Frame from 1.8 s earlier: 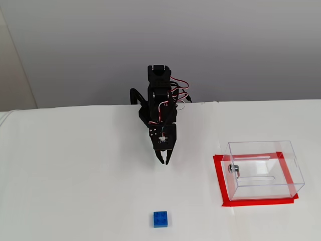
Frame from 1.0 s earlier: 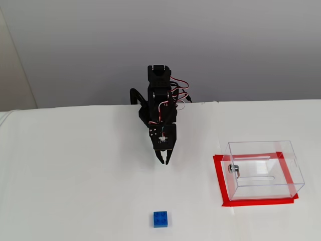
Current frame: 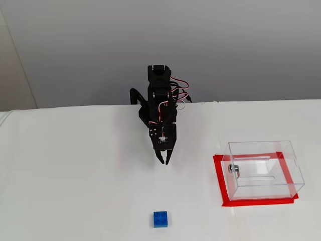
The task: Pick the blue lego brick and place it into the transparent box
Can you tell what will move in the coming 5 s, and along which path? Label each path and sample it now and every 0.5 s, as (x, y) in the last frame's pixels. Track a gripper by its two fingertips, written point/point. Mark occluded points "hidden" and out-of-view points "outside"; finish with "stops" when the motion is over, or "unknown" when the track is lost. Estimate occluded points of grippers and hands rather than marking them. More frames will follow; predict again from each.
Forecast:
black robot gripper: (164, 164)/(167, 164) (164, 164)/(167, 164) (164, 164)/(167, 164) (164, 164)/(167, 164) (164, 164)/(167, 164) (164, 164)/(167, 164) (164, 162)/(167, 162) (166, 155)/(170, 156) (171, 149)/(174, 150) (174, 160)/(178, 161) (179, 178)/(183, 178)

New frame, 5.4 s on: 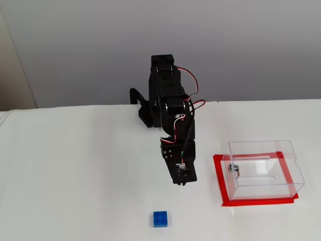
black robot gripper: (180, 185)/(184, 185) (166, 186)/(170, 187) (148, 192)/(156, 193) (131, 198)/(143, 200) (129, 202)/(156, 207) (136, 213)/(169, 215) (139, 215)/(171, 217) (142, 218)/(172, 219) (148, 221)/(172, 221) (153, 221)/(172, 221) (158, 222)/(175, 221)

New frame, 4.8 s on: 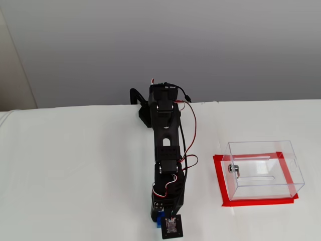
blue lego brick: (164, 220) (174, 212) (185, 195) (192, 160) (214, 152) (253, 150) (276, 149) (272, 158) (268, 167) (270, 178) (277, 178)
black robot gripper: (154, 221)/(172, 221) (164, 215)/(182, 214) (174, 200)/(193, 198) (181, 167)/(201, 163) (205, 160)/(222, 154) (246, 159)/(259, 151) (272, 156)/(281, 146) (272, 159)/(281, 147) (272, 163)/(281, 147) (270, 166)/(281, 148) (271, 166)/(281, 149)

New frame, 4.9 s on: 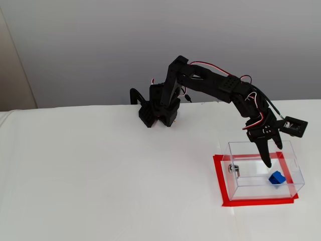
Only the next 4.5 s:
black robot gripper: (270, 167)/(281, 149) (273, 164)/(280, 150) (244, 159)/(250, 150) (215, 154)/(219, 149) (185, 149)/(189, 149) (167, 150)/(171, 150) (162, 160)/(166, 161) (162, 164)/(166, 165) stops

